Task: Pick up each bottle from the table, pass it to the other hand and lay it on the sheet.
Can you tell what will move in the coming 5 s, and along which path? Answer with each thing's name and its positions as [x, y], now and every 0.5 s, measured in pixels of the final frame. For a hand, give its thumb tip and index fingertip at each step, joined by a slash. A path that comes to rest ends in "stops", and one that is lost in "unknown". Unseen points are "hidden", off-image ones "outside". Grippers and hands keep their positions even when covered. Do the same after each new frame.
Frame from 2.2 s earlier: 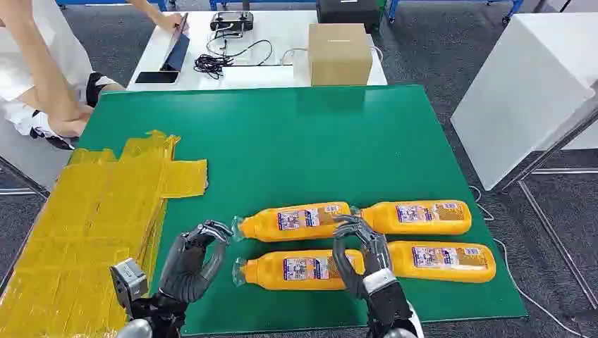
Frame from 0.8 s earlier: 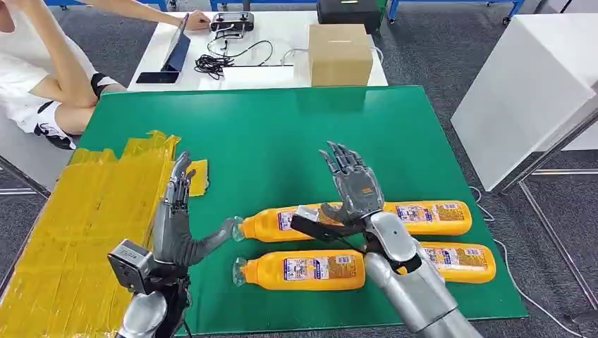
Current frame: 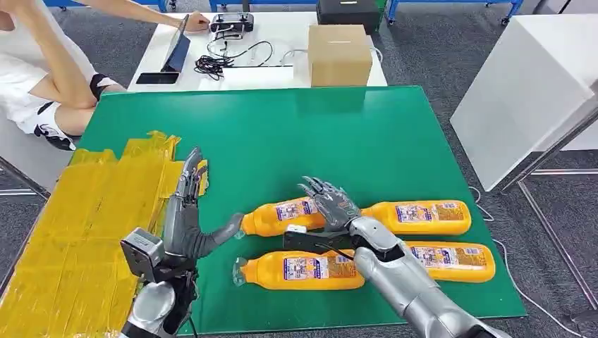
orange detergent bottle: [294, 217] [294, 217] [294, 216] [294, 210] [299, 183] [318, 166] [317, 172] [286, 187] [280, 189] [270, 198] [240, 219]
left robot hand: [240, 216]/[198, 149] [242, 215]/[201, 150] [245, 214]/[204, 150] [248, 214]/[207, 150] [252, 221]/[215, 152] [266, 228]/[239, 151] [278, 232]/[260, 152] [280, 235]/[267, 154] [278, 238]/[268, 152] [273, 245]/[262, 154] [268, 248]/[259, 160]
right robot hand: [304, 233]/[299, 185] [301, 236]/[297, 193] [304, 233]/[306, 190] [308, 231]/[307, 192] [313, 211]/[323, 170] [314, 199]/[347, 162] [301, 207]/[348, 170] [280, 223]/[317, 174] [278, 224]/[305, 176] [274, 235]/[292, 185] [260, 259]/[262, 196]

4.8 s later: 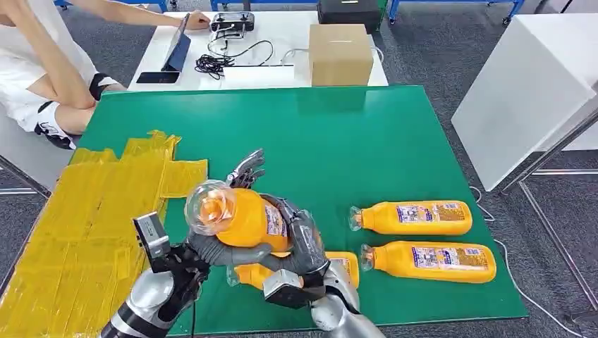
orange detergent bottle: [243, 218] [236, 221] [227, 218] [195, 199] [152, 186] [140, 202] [140, 200] [147, 189] [147, 183] [156, 140] [183, 75]
orange detergent bottle: [296, 272] [296, 272] [296, 272] [296, 272] [296, 272] [296, 272] [296, 272] [296, 272] [296, 271] [292, 265] [285, 256]
left robot hand: [270, 247]/[262, 150] [265, 248]/[256, 174] [259, 241]/[244, 185] [228, 217]/[213, 169] [183, 201]/[179, 157] [172, 210]/[165, 173] [171, 206]/[159, 166] [180, 188]/[147, 137] [186, 177]/[123, 126] [196, 188]/[125, 126] [208, 189]/[141, 127]
right robot hand: [262, 259]/[263, 195] [257, 259]/[261, 198] [248, 260]/[258, 196] [261, 258]/[289, 183] [304, 247]/[353, 170] [323, 235]/[377, 165] [327, 239]/[372, 172] [321, 286]/[322, 221] [333, 301]/[326, 240] [327, 286]/[324, 227] [318, 277]/[307, 220]
human hand on the left: outside outside outside outside outside outside outside outside [115, 71]/[127, 86] [148, 128]/[150, 152] [171, 82]/[188, 94]
human hand on the right: [200, 26]/[210, 22] [200, 26]/[210, 22] [200, 26]/[210, 22] [200, 26]/[210, 22] [200, 26]/[210, 22] [200, 26]/[210, 22] [200, 26]/[210, 22] [201, 25]/[211, 22] [200, 26]/[210, 23] [197, 25]/[208, 22] [179, 23]/[190, 21]

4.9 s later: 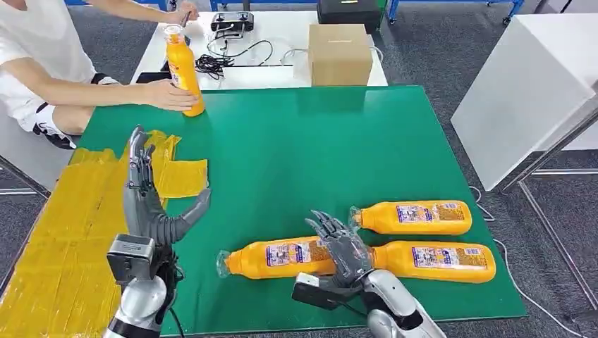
orange detergent bottle: [285, 258] [284, 251] [283, 245] [282, 238] [290, 217] [298, 196] [306, 176] [295, 173] [284, 170] [263, 168] [243, 172]
left robot hand: [207, 190]/[140, 127] [211, 189]/[145, 125] [216, 188]/[149, 124] [220, 188]/[153, 122] [221, 190]/[169, 128] [223, 193]/[184, 134] [225, 196]/[200, 140] [226, 193]/[202, 137] [226, 190]/[204, 134] [228, 190]/[206, 134] [229, 189]/[213, 131]
right robot hand: [318, 278]/[306, 220] [317, 272]/[309, 219] [316, 266]/[312, 218] [316, 260]/[315, 218] [320, 247]/[327, 204] [324, 234]/[339, 190] [328, 220]/[351, 176] [319, 218]/[342, 173] [311, 215]/[332, 169] [294, 212]/[313, 166] [279, 216]/[294, 167]
human hand on the left: [178, 82]/[195, 94] [146, 80]/[157, 95] [114, 77]/[119, 96] [82, 75]/[81, 96] [81, 77]/[82, 97] [80, 80]/[83, 98] stops
human hand on the right: [185, 20]/[196, 16] [156, 39]/[163, 41] [126, 58]/[130, 66] [97, 78]/[96, 91] [98, 78]/[98, 91] stops

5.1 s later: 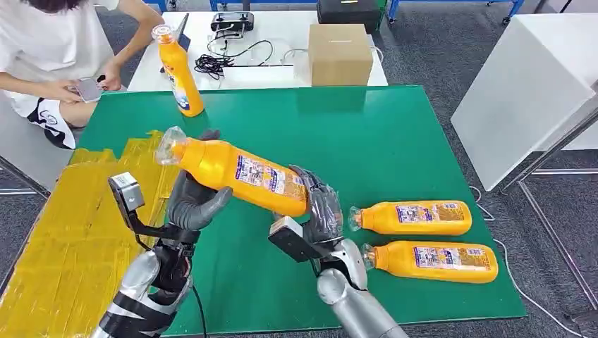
orange detergent bottle: [239, 174] [201, 185] [181, 187] [172, 188] [152, 176] [142, 198] [144, 206] [151, 206] stops
left robot hand: [229, 189]/[215, 131] [212, 191]/[203, 131] [188, 186]/[182, 139] [190, 186]/[177, 154] [180, 190]/[174, 146] [170, 207]/[163, 171] [172, 209]/[163, 171] [171, 189]/[140, 147] [155, 171]/[87, 120] [148, 169]/[76, 115] [159, 171]/[87, 110]
right robot hand: [276, 217]/[291, 167] [245, 228]/[253, 176] [232, 232]/[237, 179] [240, 237]/[251, 178] [290, 229]/[329, 153] [349, 206]/[405, 135] [362, 198]/[424, 131] [369, 198]/[427, 135] [386, 200]/[412, 142] [394, 199]/[416, 140] [411, 198]/[424, 150]

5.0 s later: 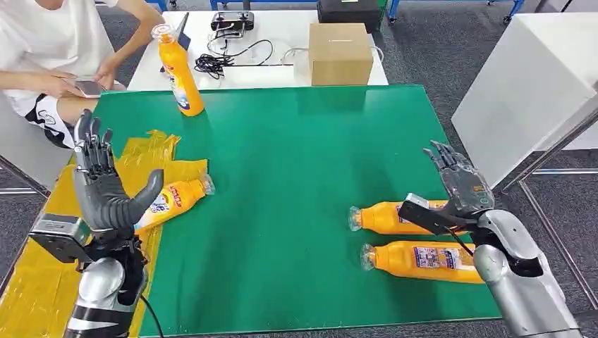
orange detergent bottle: [155, 207] [155, 207] [136, 204] [124, 83] [131, 79] stops
orange detergent bottle: [413, 218] [412, 214] [412, 217] [412, 214] [411, 209] [406, 202] [408, 159] [420, 139] [414, 136] [318, 148] [245, 161]
left robot hand: [159, 171]/[87, 110] [174, 167]/[104, 100] [176, 164]/[107, 97] [175, 162]/[107, 97] [175, 160]/[108, 96] [178, 160]/[111, 98] [196, 169]/[140, 103] [225, 185]/[190, 119] [239, 196]/[216, 126] [254, 193]/[227, 132] [262, 190]/[230, 135]
right robot hand: [411, 198]/[424, 150] [425, 224]/[423, 180] [430, 230]/[430, 186] [432, 231]/[432, 190] [432, 226]/[431, 191] [426, 221]/[427, 186] [420, 193]/[439, 156] [417, 178]/[451, 144] [397, 175]/[439, 145] [312, 193]/[343, 154] [245, 210]/[270, 166]
human hand on the left: [76, 78]/[84, 95] [99, 143]/[92, 166] [103, 182]/[93, 201] [112, 88]/[134, 108] [106, 88]/[108, 103] [92, 114]/[91, 124] [87, 127]/[85, 137] stops
human hand on the right: [95, 78]/[100, 89] [95, 78]/[102, 89] [93, 75]/[102, 88] [105, 71]/[108, 82] [98, 76]/[104, 88] [98, 81]/[105, 89] [100, 81]/[106, 89] [99, 79]/[105, 89] [100, 79]/[105, 89] [97, 74]/[103, 88] [109, 65]/[117, 80]

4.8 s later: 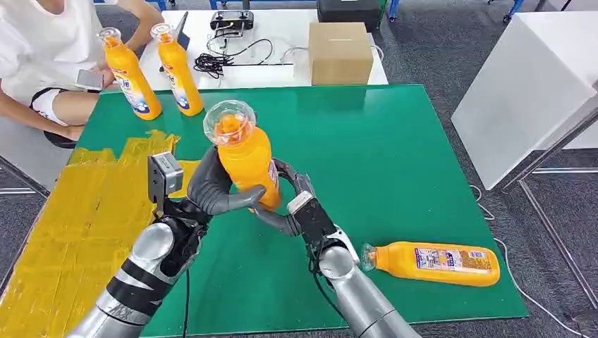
orange detergent bottle: [247, 158] [243, 166] [238, 170] [234, 171] [216, 177] [173, 196] [146, 207] [144, 206] [143, 206] [142, 201] [116, 160]
orange detergent bottle: [434, 262] [434, 262] [434, 262] [434, 262] [434, 262] [434, 262] [434, 262] [434, 262] [434, 262] [432, 261] [426, 251]
left robot hand: [263, 190]/[232, 135] [260, 192]/[228, 135] [255, 193]/[223, 140] [252, 191]/[218, 142] [238, 192]/[208, 151] [201, 206]/[187, 172] [180, 215]/[172, 182] [180, 211]/[165, 169] [185, 202]/[155, 152] [199, 196]/[152, 139] [207, 196]/[158, 137]
right robot hand: [251, 207]/[273, 161] [237, 215]/[267, 174] [231, 219]/[262, 178] [231, 223]/[259, 179] [256, 227]/[282, 176] [313, 230]/[338, 173] [357, 246]/[375, 187] [395, 278]/[406, 223] [437, 296]/[449, 244] [441, 295]/[450, 242] [436, 278]/[441, 230]
human hand on the left: [84, 129]/[80, 139] [85, 127]/[80, 138] [85, 128]/[80, 138] [85, 128]/[80, 139] [85, 128]/[80, 139] [85, 129]/[80, 139] [85, 129]/[80, 140] [84, 133]/[78, 144] [94, 145]/[85, 155] [122, 163]/[110, 175] [111, 151]/[111, 170]
human hand on the right: [94, 70]/[102, 87] [131, 58]/[140, 70] [139, 57]/[149, 67] [140, 57]/[149, 68] [139, 57]/[149, 68] [138, 55]/[148, 68] [137, 55]/[147, 69] [138, 56]/[147, 70] [137, 56]/[145, 71] stops

